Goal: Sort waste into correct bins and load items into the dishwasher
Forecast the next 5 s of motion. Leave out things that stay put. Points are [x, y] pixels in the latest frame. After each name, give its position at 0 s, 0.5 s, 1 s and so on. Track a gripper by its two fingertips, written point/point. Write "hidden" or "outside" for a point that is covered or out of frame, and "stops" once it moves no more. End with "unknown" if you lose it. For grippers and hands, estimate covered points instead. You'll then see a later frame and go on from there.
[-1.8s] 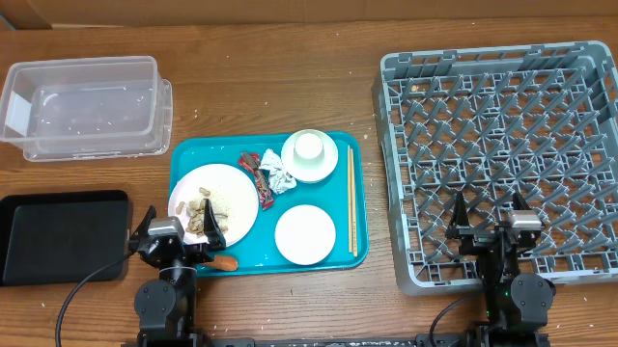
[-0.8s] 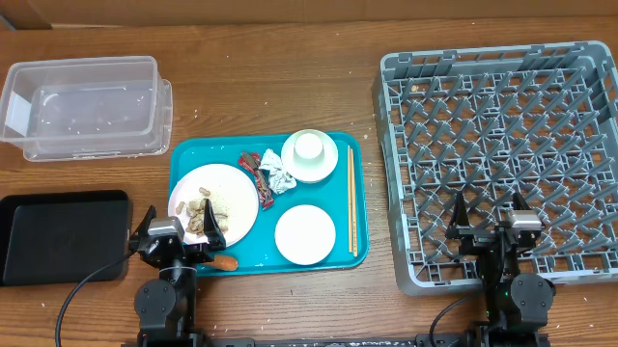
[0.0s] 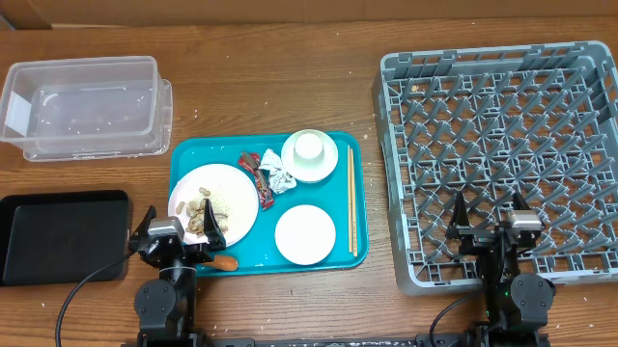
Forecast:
robot's right gripper: [460, 192]/[513, 193] [409, 231]/[453, 192] [395, 305]/[420, 244] [407, 291]/[434, 221] [409, 234]/[404, 182] [412, 192]/[403, 164] [424, 118]/[455, 136] [332, 151]/[382, 152] [282, 203]/[329, 200] [275, 214]/[314, 216] [273, 219]/[304, 223]

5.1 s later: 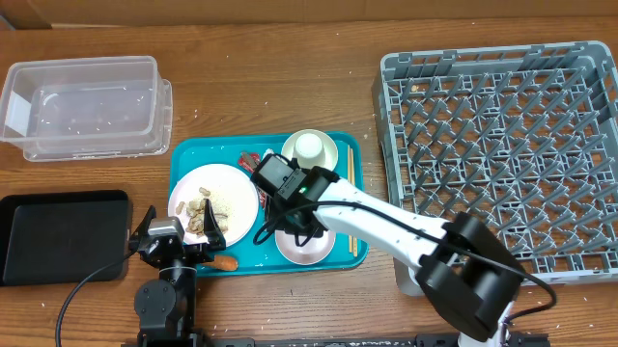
pale pink bowl: [305, 234] [310, 235] [308, 222] [347, 163] [410, 107] [421, 99] [427, 101] [441, 103] [461, 97] [484, 86] [493, 80]
robot's right gripper: [273, 222]/[303, 226] [279, 229]/[298, 231] [281, 222]/[281, 222] [314, 158]/[314, 158] [410, 95]/[410, 95] [422, 88]/[422, 88] [423, 94]/[423, 95] [447, 93]/[447, 93] [460, 83]/[460, 83] [492, 71]/[492, 71] [498, 70]/[498, 70]

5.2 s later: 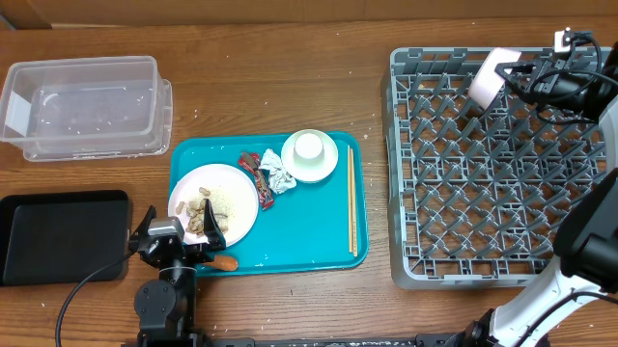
pale pink bowl: [492, 78] [492, 76] [494, 83] [504, 91] [512, 104] stops
robot's right gripper: [496, 69]/[496, 69] [494, 68]/[494, 69] [494, 75]/[494, 77] [505, 84]/[505, 88] [527, 89]/[542, 121] [432, 98]/[462, 118] [298, 133]/[347, 134] [289, 148]/[333, 148] [290, 144]/[327, 145] [298, 147]/[326, 147] [298, 145]/[325, 145]

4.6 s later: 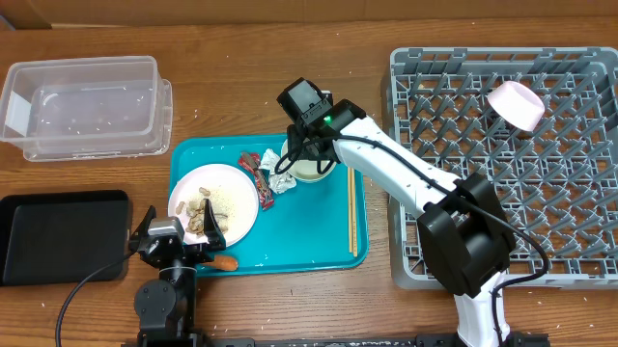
white cup: [309, 149] [313, 144] [448, 106] [531, 143] [581, 166] hidden hidden [564, 181] stops
robot's right gripper: [298, 147]/[326, 147] [301, 136]/[329, 137] [455, 84]/[486, 100] [589, 123]/[612, 149] [577, 133]/[614, 177] [473, 113]/[513, 144] [324, 131]/[367, 134] [311, 165]/[348, 170] [311, 165]/[346, 169] [300, 189]/[328, 173] [297, 186]/[321, 166]

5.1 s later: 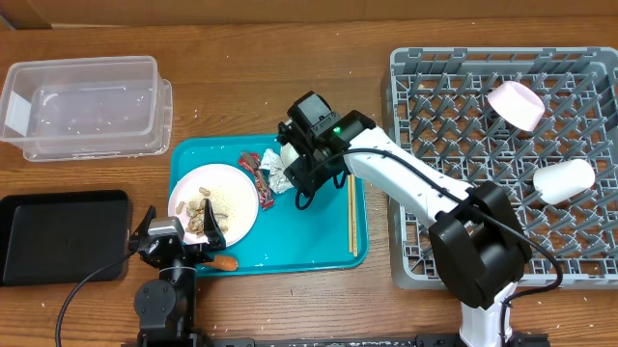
white bowl: [309, 156] [318, 163] [325, 167] [329, 168] [339, 148] [417, 110] [435, 104] [445, 115] [470, 115] [466, 123] [473, 125]
robot's right gripper: [295, 184]/[319, 164] [304, 202]/[327, 183] [310, 197]/[323, 188] [310, 185]/[311, 185] [297, 158]/[297, 158] [415, 98]/[415, 98] [444, 88]/[444, 88] [458, 101]/[458, 101] [477, 102]/[477, 102] [473, 114]/[473, 115] [489, 121]/[489, 123]

